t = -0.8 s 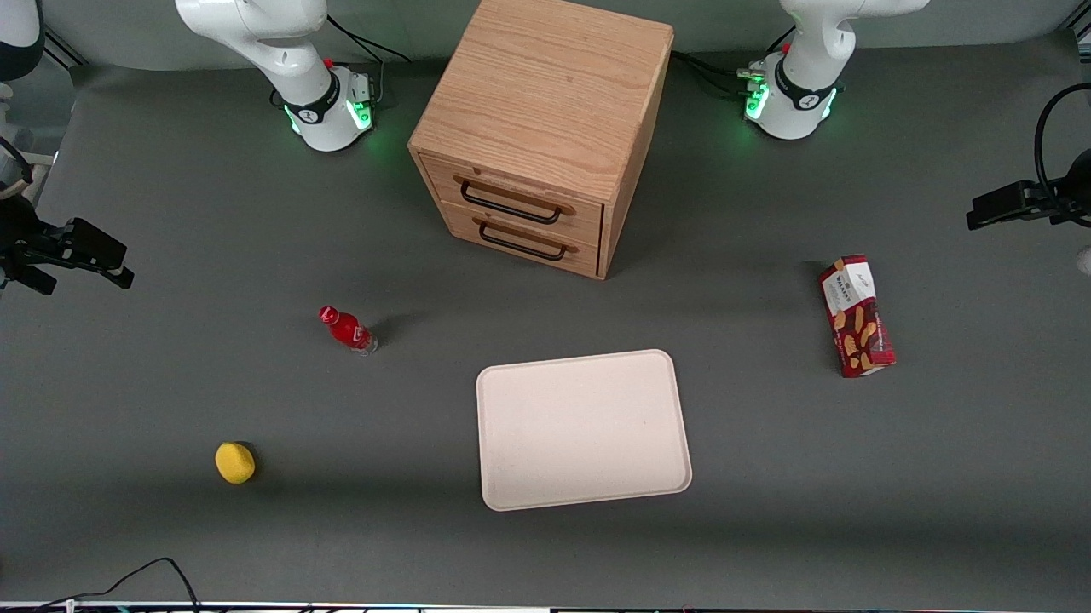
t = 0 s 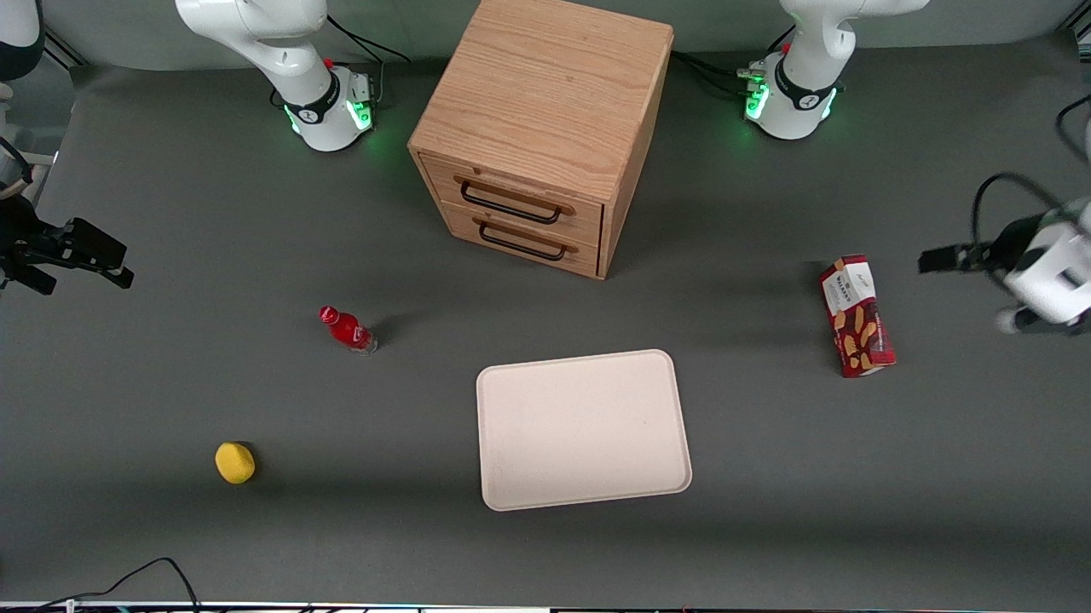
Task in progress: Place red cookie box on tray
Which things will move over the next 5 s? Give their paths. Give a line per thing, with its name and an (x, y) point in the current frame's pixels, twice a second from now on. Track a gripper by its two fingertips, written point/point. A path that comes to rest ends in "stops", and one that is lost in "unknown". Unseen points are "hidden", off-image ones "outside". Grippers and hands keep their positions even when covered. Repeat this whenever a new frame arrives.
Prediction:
red cookie box: (856, 317) (856, 317) (856, 317) (907, 301) (958, 286) (818, 291) (678, 398) (674, 409) (670, 417) stops
right gripper: (919, 267)/(924, 255) (864, 306)/(866, 296) (849, 318)/(851, 303) (903, 303)/(904, 286) (956, 288)/(958, 269) (808, 291)/(810, 274) (656, 398)/(656, 385) (656, 405)/(656, 391) (663, 406)/(663, 392) (727, 363)/(728, 346) (883, 272)/(883, 255)

